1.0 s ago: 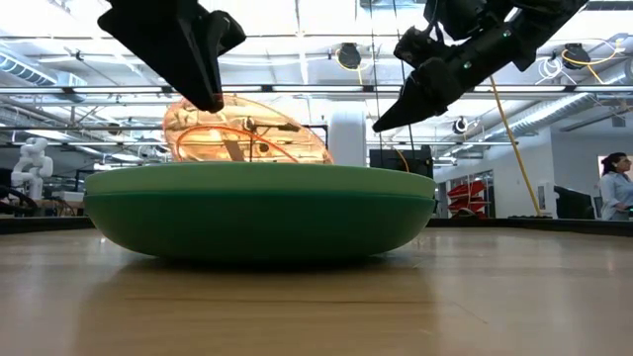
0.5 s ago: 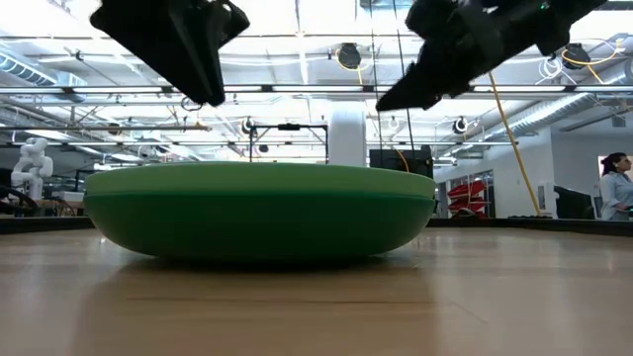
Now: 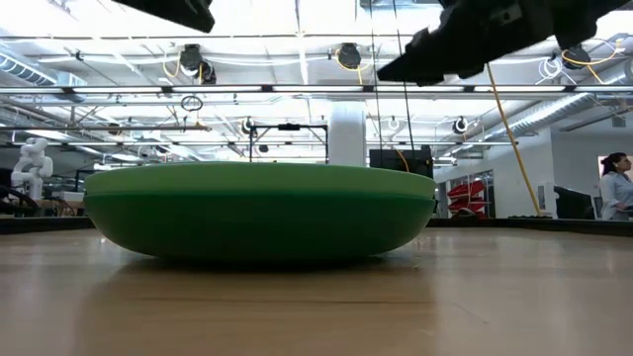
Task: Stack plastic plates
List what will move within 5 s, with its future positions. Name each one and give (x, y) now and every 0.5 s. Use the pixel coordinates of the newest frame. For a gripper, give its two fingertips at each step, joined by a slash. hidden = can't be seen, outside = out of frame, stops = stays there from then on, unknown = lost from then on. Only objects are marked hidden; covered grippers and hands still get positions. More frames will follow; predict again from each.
robot's left gripper: (216, 24)/(200, 19) (169, 57)/(159, 52) (150, 74)/(144, 70) (146, 56)/(141, 52) (152, 100)/(148, 98) (152, 122)/(147, 119) (152, 124)/(146, 121) (155, 126)/(149, 124) (159, 132)/(155, 128) stops
robot's right gripper: (383, 68)/(376, 73) (421, 67)/(414, 71) (455, 54)/(447, 60) (468, 64)/(461, 70) (476, 68)/(469, 73) (483, 74)/(476, 79) (487, 91)/(482, 95) (487, 98)/(484, 101) (505, 112)/(496, 120) (489, 113)/(483, 117) (489, 112)/(483, 116)

